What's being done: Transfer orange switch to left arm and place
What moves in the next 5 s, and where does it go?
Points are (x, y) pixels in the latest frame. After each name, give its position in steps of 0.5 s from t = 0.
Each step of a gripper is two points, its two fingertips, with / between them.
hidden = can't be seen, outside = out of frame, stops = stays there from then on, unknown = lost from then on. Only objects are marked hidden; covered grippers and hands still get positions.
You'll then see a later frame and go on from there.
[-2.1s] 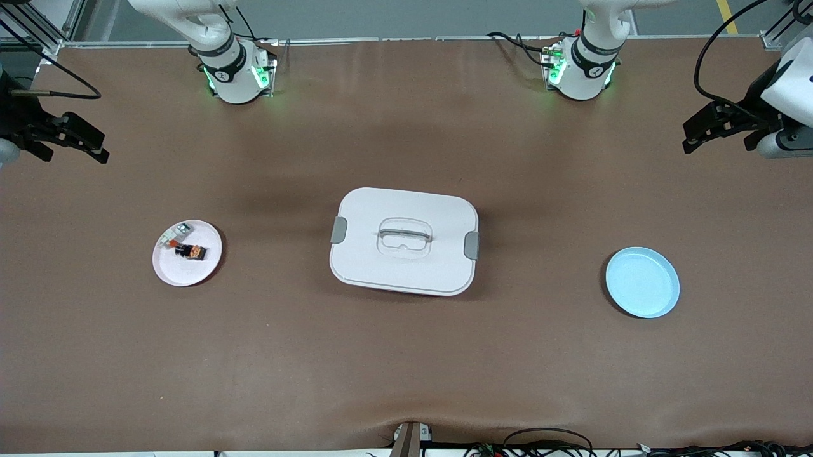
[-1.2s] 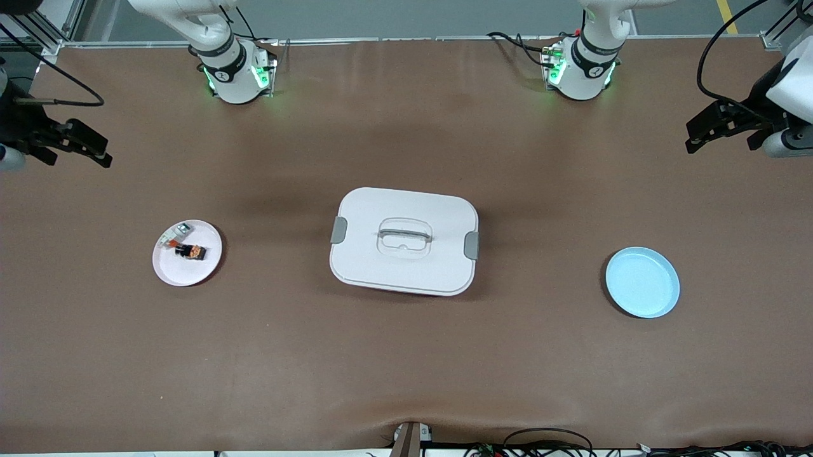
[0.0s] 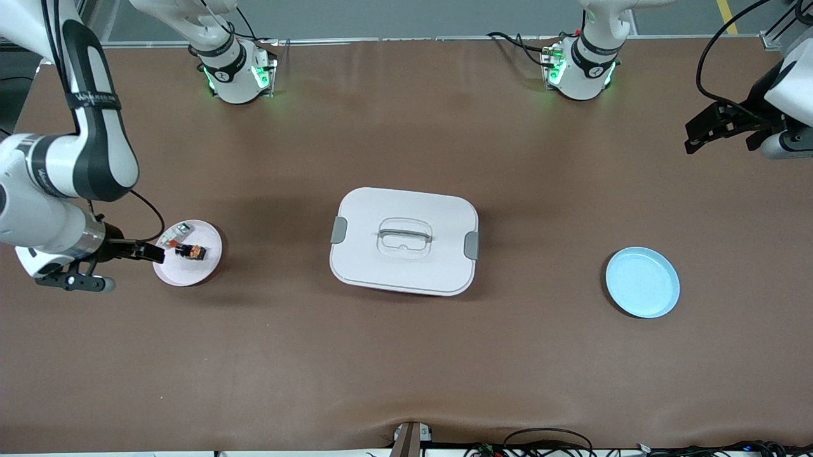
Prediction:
orange and black switch: (191, 251) (191, 251) (191, 251) (191, 251) (191, 251) (191, 251) (190, 251) (184, 246) (179, 230) (211, 210) (271, 188)
robot's left gripper: (689, 149)/(745, 147) (684, 153)/(740, 150) (679, 155)/(734, 153) (679, 155)/(735, 153) (680, 155)/(735, 153) (680, 155)/(736, 153) (681, 155)/(736, 153) (681, 155)/(736, 153) (681, 155)/(736, 153) (677, 154)/(732, 153) (642, 150)/(692, 155)
robot's right gripper: (121, 255)/(160, 259) (139, 267)/(175, 270) (154, 259)/(189, 262) (166, 254)/(199, 257) (170, 252)/(203, 255) (175, 253)/(203, 256) (177, 254)/(202, 256) (166, 253)/(191, 254) (151, 232)/(181, 233) (187, 207)/(217, 213) (258, 178)/(284, 192)

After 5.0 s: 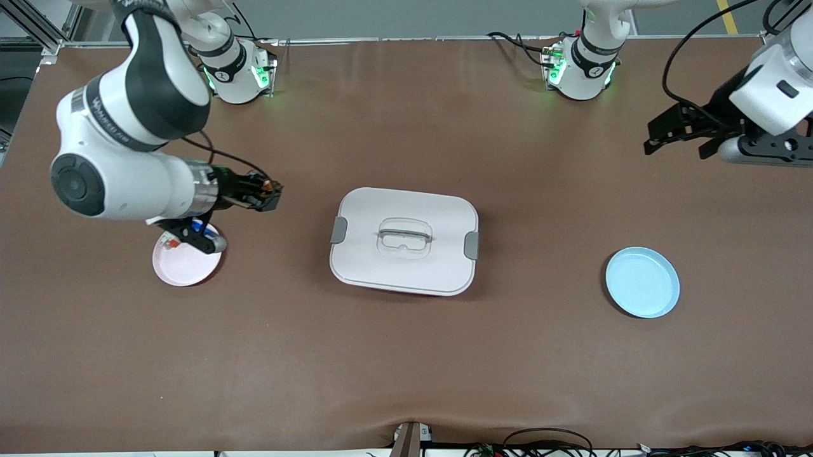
orange and black switch: (267, 189) (334, 171) (393, 162) (436, 156) (450, 155) (450, 155) (450, 155) (450, 155) (450, 155) (450, 155) (459, 160)
robot's left gripper: (646, 150)/(697, 154) (597, 136)/(641, 149) (528, 131)/(568, 142) (489, 131)/(524, 143) (469, 148)/(494, 159) (455, 147)/(476, 157) (443, 145)/(461, 156) (444, 149)/(455, 156) (442, 151)/(451, 156) stops
robot's right gripper: (252, 180)/(279, 194) (323, 158)/(345, 179) (390, 145)/(408, 171) (434, 143)/(447, 171) (444, 140)/(456, 169) (445, 139)/(457, 168) (445, 139)/(457, 168) (445, 139)/(457, 168) (443, 140)/(455, 169) (443, 138)/(456, 169) (442, 132)/(458, 170)

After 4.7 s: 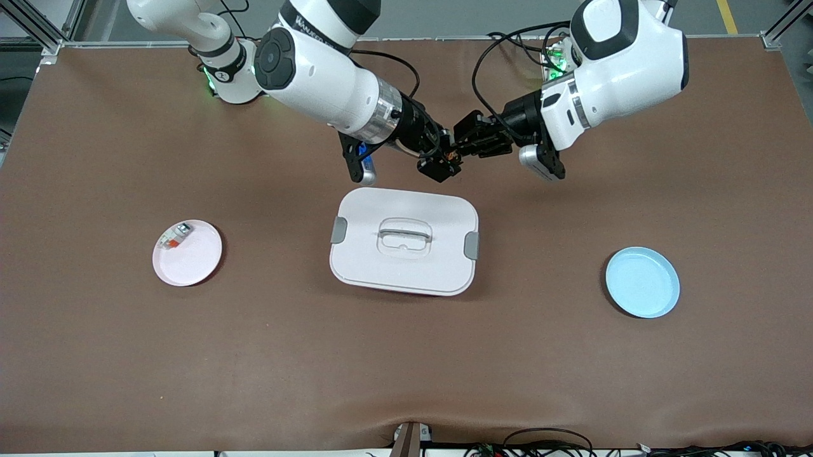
orange and black switch: (450, 155) (464, 163) (489, 177) (538, 202) (582, 222) (616, 245) (641, 265) (644, 274) stops
robot's left gripper: (440, 149)/(449, 155) (443, 152)/(453, 158) (483, 178)/(494, 184) (531, 204)/(545, 209) (580, 223)/(593, 231) (631, 241)/(641, 253) (650, 262)/(656, 275) (656, 275)/(661, 287) (642, 275)/(645, 287) (641, 271)/(648, 295) (653, 268)/(678, 302)
robot's right gripper: (441, 132)/(457, 170) (438, 133)/(455, 171) (376, 124)/(401, 158) (264, 140)/(298, 159) (168, 176)/(210, 182) (100, 187)/(146, 190) (65, 185)/(115, 189) (64, 185)/(114, 189) (59, 185)/(109, 190) stops

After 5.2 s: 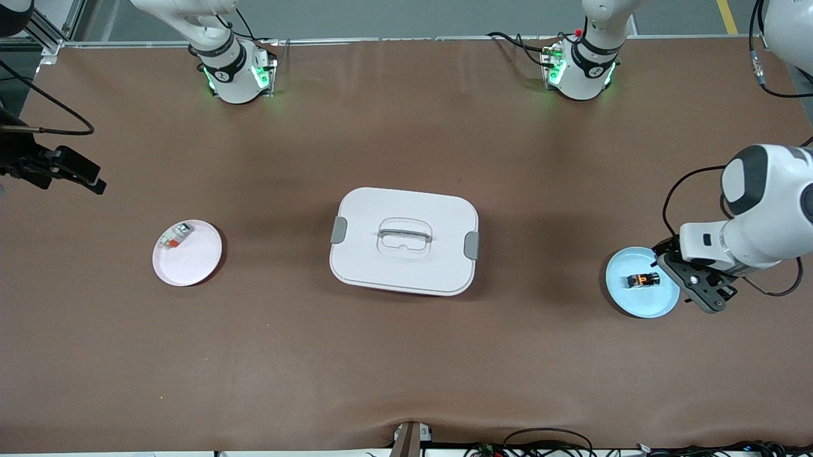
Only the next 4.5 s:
robot's left gripper: (655, 266)/(687, 298) (673, 265)/(718, 288) (686, 255)/(737, 266) (694, 236)/(750, 241) (703, 175)/(759, 171) (695, 148)/(751, 142) (697, 141)/(753, 136) (692, 141)/(747, 137) (689, 143)/(745, 141) (688, 144)/(743, 142)
robot's right gripper: (52, 185)/(102, 190) (39, 184)/(90, 189) (35, 182)/(87, 187) (24, 180)/(76, 186) stops

